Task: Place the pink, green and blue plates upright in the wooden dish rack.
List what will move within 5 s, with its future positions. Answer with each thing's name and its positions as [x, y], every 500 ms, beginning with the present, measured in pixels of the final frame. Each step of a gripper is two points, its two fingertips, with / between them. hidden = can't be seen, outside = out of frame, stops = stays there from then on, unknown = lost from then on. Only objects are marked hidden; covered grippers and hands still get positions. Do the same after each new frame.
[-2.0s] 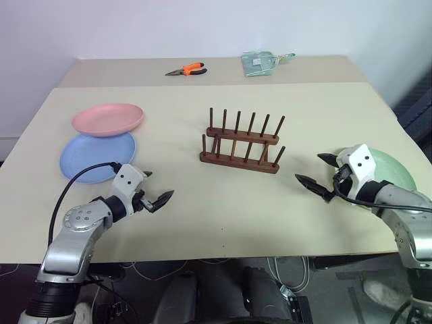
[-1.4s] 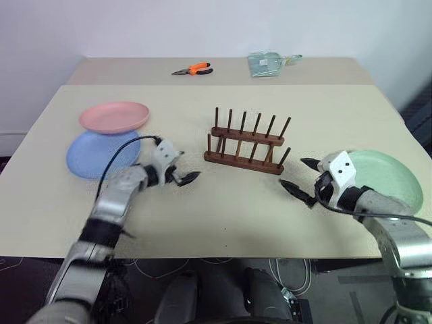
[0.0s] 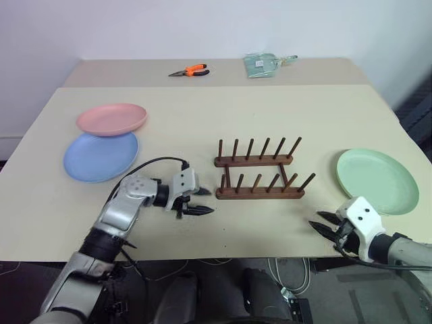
wooden dish rack: [261, 172] [261, 152] [257, 138] stops
pink plate: [111, 119] [111, 119] [111, 119] [111, 119] [124, 104] [201, 71] [273, 87] [301, 86] [307, 94] [296, 108] [297, 114]
left gripper: [212, 193]/[215, 211] [222, 174]/[225, 182] [198, 151]/[203, 153] [97, 114]/[105, 111] [110, 117]/[113, 121] [170, 82]/[174, 85] [219, 97]/[225, 102] [217, 137]/[228, 153] [228, 162]/[240, 185] [237, 173]/[248, 198] [240, 175]/[250, 200]
right gripper: [317, 213]/[308, 221] [302, 180]/[296, 185] [288, 161]/[279, 169] [272, 160]/[254, 181] [272, 154]/[252, 177] [266, 128]/[251, 143] [267, 107]/[264, 104] [295, 100]/[291, 98] [322, 97]/[311, 97] [365, 94]/[337, 95] [360, 156]/[350, 161]

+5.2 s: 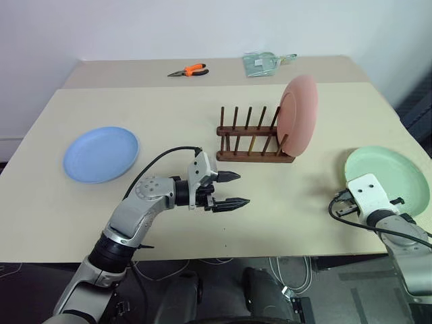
green plate: [387, 182] [325, 97] [271, 63] [261, 102] [262, 114] [264, 115] [262, 115] stops
blue plate: [100, 155] [100, 155] [100, 155] [100, 155] [101, 154] [102, 151] [140, 113] [192, 67] [186, 40] [210, 71] [220, 109]
left gripper: [241, 176]/[250, 200] [221, 168]/[232, 189] [205, 162]/[218, 181] [186, 154]/[204, 170] [142, 147]/[161, 158] [95, 163]/[100, 169] [111, 124]/[114, 128] [151, 64]/[153, 67] [60, 86]/[82, 80] [166, 154]/[183, 166] [184, 164]/[199, 178]
right gripper: [358, 181]/[355, 187] [320, 83]/[315, 85] [278, 42]/[273, 42] [275, 69]/[263, 72] [274, 65]/[252, 82] [223, 95]/[204, 131] [205, 107]/[194, 134] [192, 115]/[196, 124] [186, 80]/[177, 84] [211, 77]/[201, 77] [223, 78]/[211, 78]

